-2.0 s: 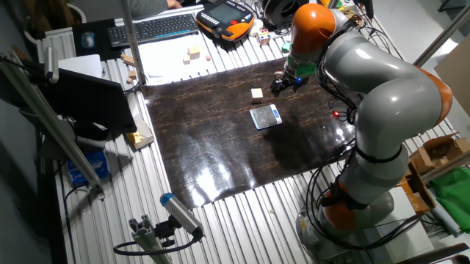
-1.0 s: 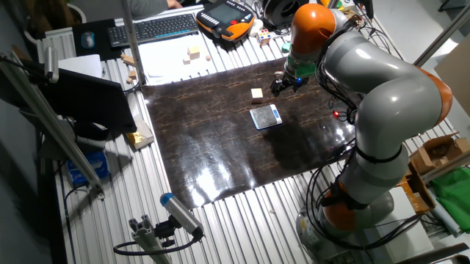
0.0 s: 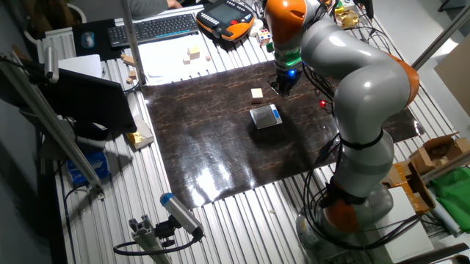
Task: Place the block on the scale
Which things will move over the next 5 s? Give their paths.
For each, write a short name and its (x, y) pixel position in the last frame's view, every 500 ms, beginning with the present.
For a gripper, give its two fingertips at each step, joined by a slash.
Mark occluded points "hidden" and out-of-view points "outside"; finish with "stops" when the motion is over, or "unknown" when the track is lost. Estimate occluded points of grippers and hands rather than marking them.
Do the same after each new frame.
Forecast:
gripper: (283, 95)/(286, 94) (284, 95)/(284, 95) (284, 95)/(284, 95) (284, 95)/(284, 95) (284, 95)/(284, 95) (282, 94)/(282, 94) (272, 89)/(272, 89) (268, 81)/(268, 81) (266, 81)/(269, 81) (260, 82)/(271, 81) (255, 85)/(269, 83)

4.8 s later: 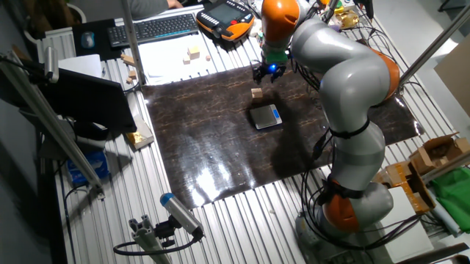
gripper: (258, 83)/(270, 81) (253, 86)/(268, 85) (250, 90)/(267, 88) (249, 91)/(266, 90) (249, 92)/(266, 90) (249, 91)/(267, 90) (249, 91)/(267, 90) (248, 92)/(266, 91) (247, 94)/(264, 92) (249, 96)/(260, 95) (252, 95)/(263, 93)

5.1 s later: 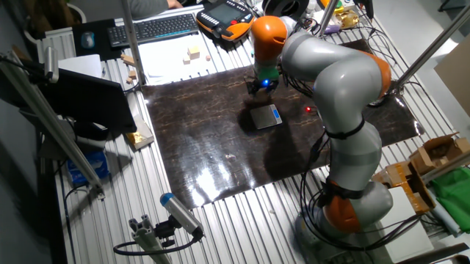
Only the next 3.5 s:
wooden block: (261, 96) (265, 103) (264, 110) stops
gripper: (253, 95)/(264, 94) (257, 103)/(268, 101) (258, 109)/(268, 107) (258, 111)/(268, 108) (257, 113)/(268, 110) (255, 113)/(270, 109) (257, 104)/(272, 101) (269, 96)/(276, 95)

